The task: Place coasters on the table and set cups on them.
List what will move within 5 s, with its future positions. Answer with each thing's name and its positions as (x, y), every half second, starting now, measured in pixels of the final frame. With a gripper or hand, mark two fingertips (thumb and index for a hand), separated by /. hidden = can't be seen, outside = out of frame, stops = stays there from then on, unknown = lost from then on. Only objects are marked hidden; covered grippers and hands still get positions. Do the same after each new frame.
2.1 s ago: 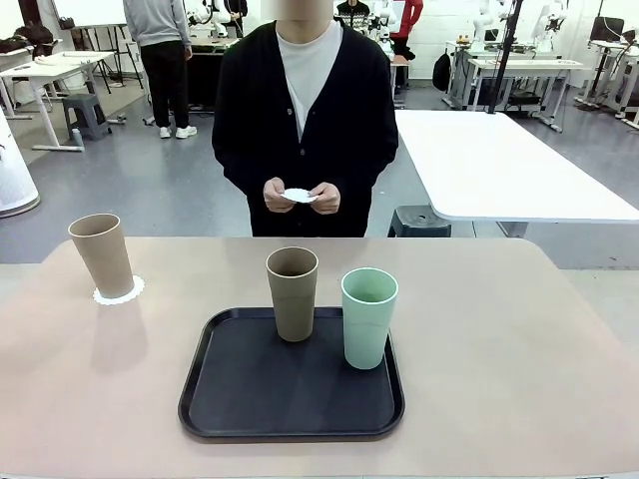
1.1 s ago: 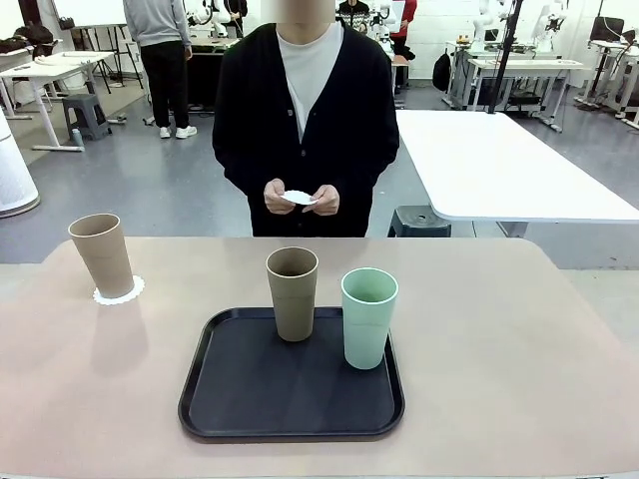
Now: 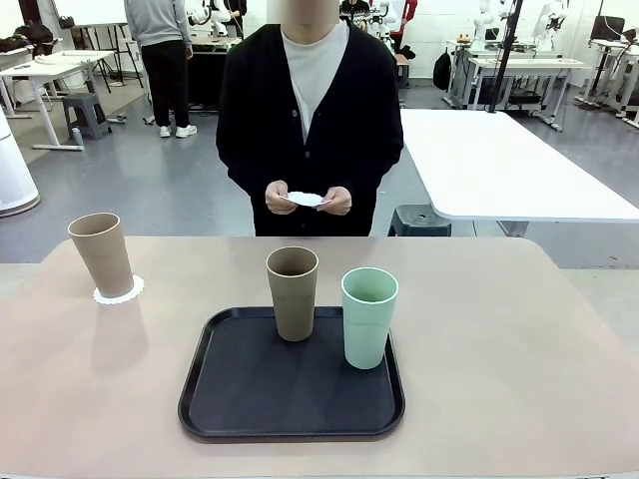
white scalloped coaster: (308, 201) (402, 227) (451, 260) (481, 288) stops
white scalloped coaster: (303, 199) (296, 199) (291, 198) (285, 198) (279, 198) (274, 199) (271, 199) (283, 198) (296, 197) stops
hand on the left: (286, 197)/(296, 206) (281, 195)/(292, 205) (276, 195)/(288, 205) (270, 195)/(283, 205) (265, 196)/(277, 205) (260, 197)/(271, 205) (258, 197)/(268, 205) (270, 195)/(280, 204) (283, 194)/(293, 203) stops
hand on the right: (323, 200)/(316, 208) (410, 220)/(417, 226) (443, 240)/(453, 245) (440, 249)/(449, 254) (346, 218)/(345, 224) (288, 200)/(281, 206) (285, 200)/(278, 207) (297, 198)/(290, 205) (310, 197)/(303, 204) stops
robot's right gripper: outside outside outside outside outside outside (572, 297)/(557, 298) (554, 300)/(561, 334) (546, 300)/(553, 335) (465, 247)/(475, 287) (444, 254)/(474, 292)

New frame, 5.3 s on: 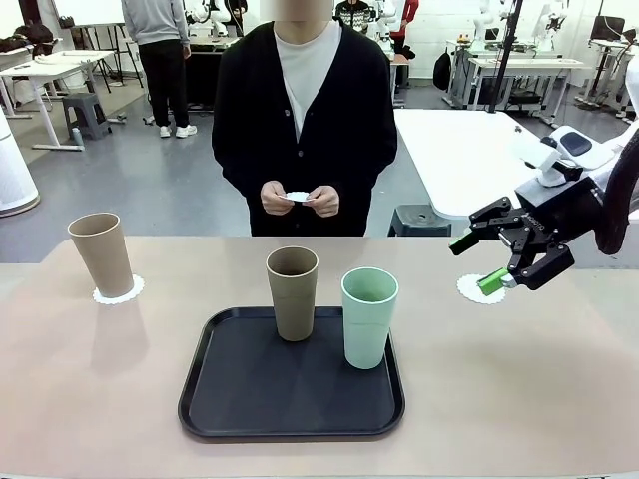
robot's right gripper: (453, 254)/(479, 289) (454, 259)/(483, 295) (456, 285)/(473, 324) (442, 301)/(460, 338) (411, 302)/(424, 336) (403, 304)/(417, 339) (403, 304)/(417, 339) (393, 308)/(408, 344) (381, 307)/(393, 345) (367, 306)/(378, 343) (357, 318)/(369, 355)

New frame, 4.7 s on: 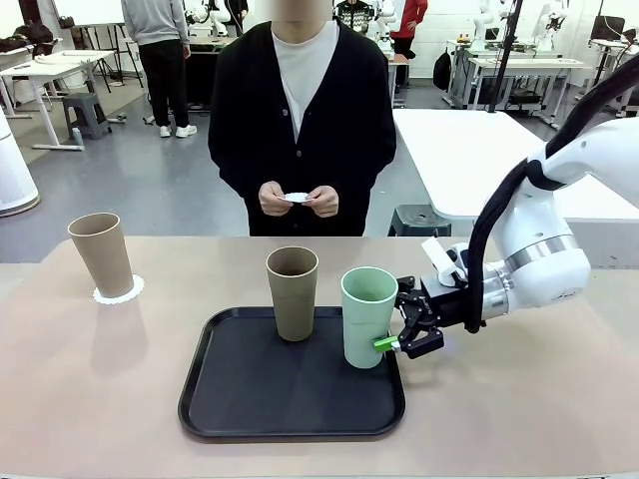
mint green cup: (368, 316) (366, 316) (363, 317) (362, 318) (363, 309) (391, 233) (431, 189) (480, 165) (525, 142) (546, 125) (539, 144)
robot's right gripper: (361, 311)/(373, 348) (355, 320)/(367, 357) (350, 321)/(362, 358) (340, 333)/(343, 341) (345, 314)/(354, 341) (368, 239)/(373, 260) (386, 205)/(391, 230) (397, 201)/(403, 223) (517, 145)/(517, 159) (526, 133)/(526, 145) (519, 152)/(520, 166)

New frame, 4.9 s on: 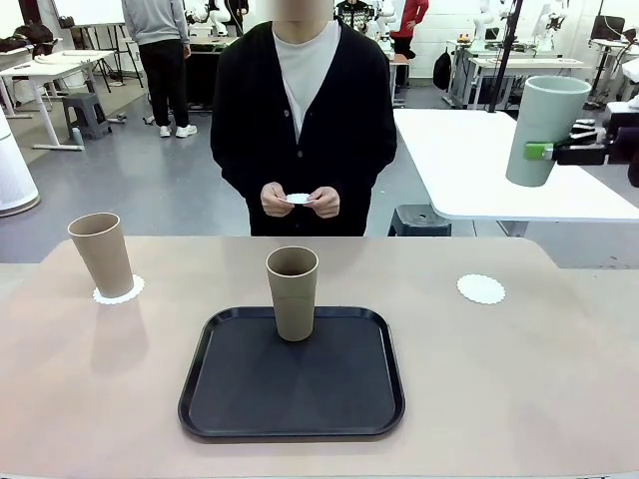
mint green cup: (544, 129) (519, 205) (511, 222) (503, 240) (496, 253) stops
robot's right gripper: (524, 140)/(524, 153) (501, 210)/(504, 226) (493, 236)/(497, 251) (482, 251)/(488, 266) (479, 257)/(484, 272) (476, 256)/(482, 271) (475, 256)/(481, 271) (476, 257)/(481, 272) (477, 257)/(484, 274) (477, 257)/(484, 275) (483, 267)/(489, 285)

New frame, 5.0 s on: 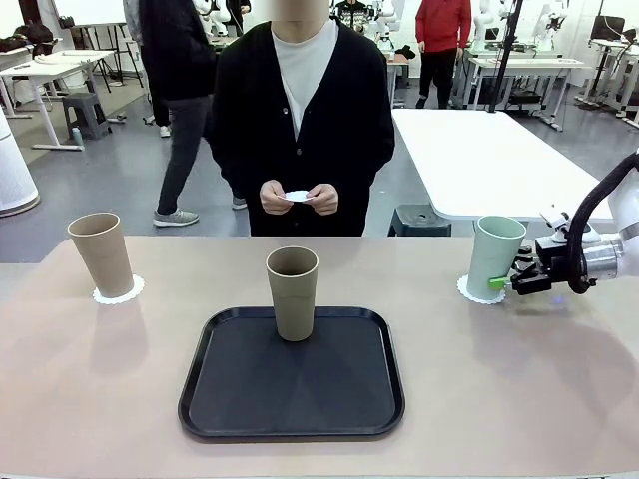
robot's right gripper: (483, 267)/(489, 285) (492, 270)/(499, 289) (544, 267)/(550, 287) (572, 214)/(567, 240) (587, 197)/(563, 229) (582, 205)/(560, 231) (582, 202)/(559, 230) (582, 204)/(559, 231) (629, 248)/(608, 239) outside outside

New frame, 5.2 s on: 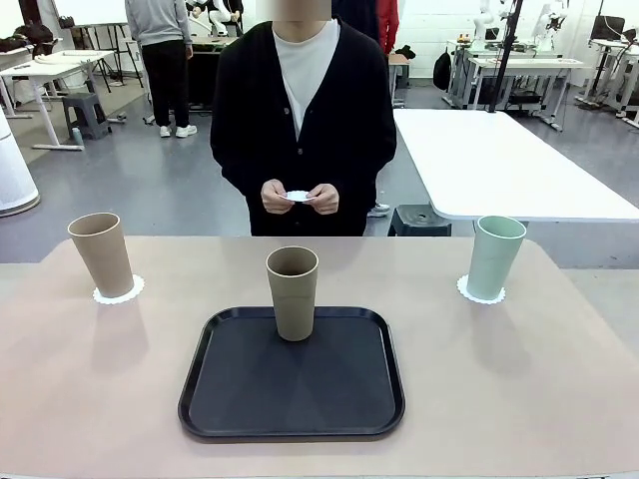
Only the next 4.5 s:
white scalloped coaster: (298, 196) (302, 229) (304, 253) (304, 265) (304, 271) stops
hand on the left: (285, 195)/(294, 203) (277, 192)/(289, 198) (275, 191)/(287, 197) (278, 193)/(287, 198) (278, 198)/(284, 202) (276, 204)/(280, 208) (279, 204)/(284, 208) (288, 204)/(293, 208) (302, 208)/(307, 212) (291, 229)/(299, 230)
hand on the right: (309, 195)/(304, 203) (311, 228)/(312, 236) (307, 232)/(309, 240) (299, 211)/(299, 217) (286, 197)/(283, 208) (273, 197)/(268, 215) (277, 197)/(272, 215) (286, 196)/(282, 215) (301, 200)/(298, 219) (324, 227)/(325, 240)
robot's left gripper: outside outside outside outside outside outside outside outside (100, 233)/(101, 207) (137, 283)/(139, 248)

